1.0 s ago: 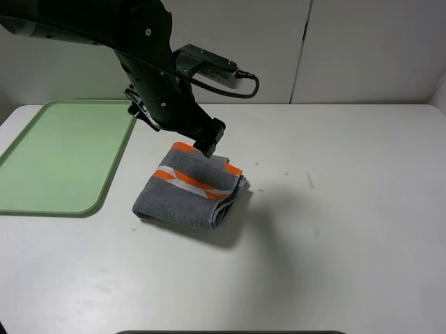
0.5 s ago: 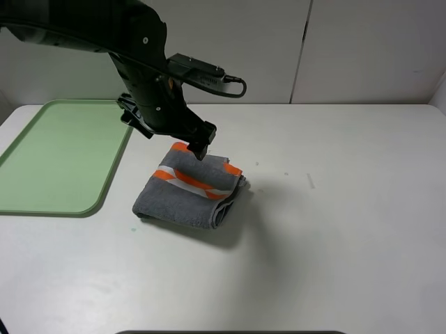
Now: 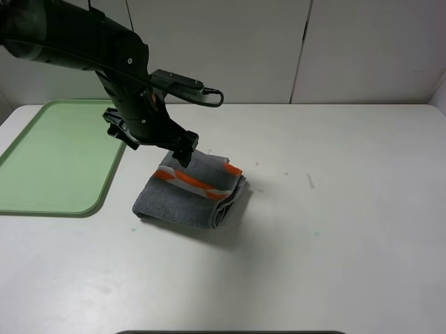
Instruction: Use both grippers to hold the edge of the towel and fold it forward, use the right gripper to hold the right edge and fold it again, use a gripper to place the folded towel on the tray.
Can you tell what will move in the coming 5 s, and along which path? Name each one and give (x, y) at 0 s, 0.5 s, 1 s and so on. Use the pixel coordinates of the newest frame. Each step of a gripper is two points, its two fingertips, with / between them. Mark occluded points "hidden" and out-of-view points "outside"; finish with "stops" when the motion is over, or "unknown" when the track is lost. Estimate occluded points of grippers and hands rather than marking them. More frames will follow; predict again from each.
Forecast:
grey towel with orange and white pattern: (191, 187) (191, 187) (192, 186) (192, 185) (190, 183) (175, 178) (153, 172) (131, 167) (100, 155) (68, 149) (50, 149)
black robot gripper: (135, 149)/(185, 167) (134, 165)/(182, 178) (143, 177)/(187, 188) (150, 178)/(186, 187) (163, 179)/(180, 183) (157, 172)/(164, 174) (137, 161)/(144, 163) (118, 150)/(124, 152) (89, 137)/(95, 139) (56, 130)/(62, 133) (37, 130)/(43, 132)

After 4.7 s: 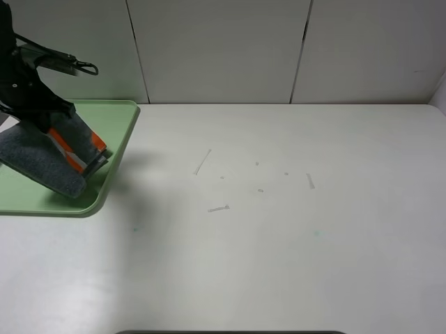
grey towel with orange and white pattern: (53, 150) (47, 149) (41, 160) (40, 164) stops
black robot gripper: (40, 130)/(47, 132) (34, 130)/(40, 132) (8, 126)/(51, 138) (0, 127)/(52, 143) (2, 127)/(57, 142) (2, 122)/(58, 137) (0, 130)/(36, 147) (0, 154)/(10, 172) outside outside outside

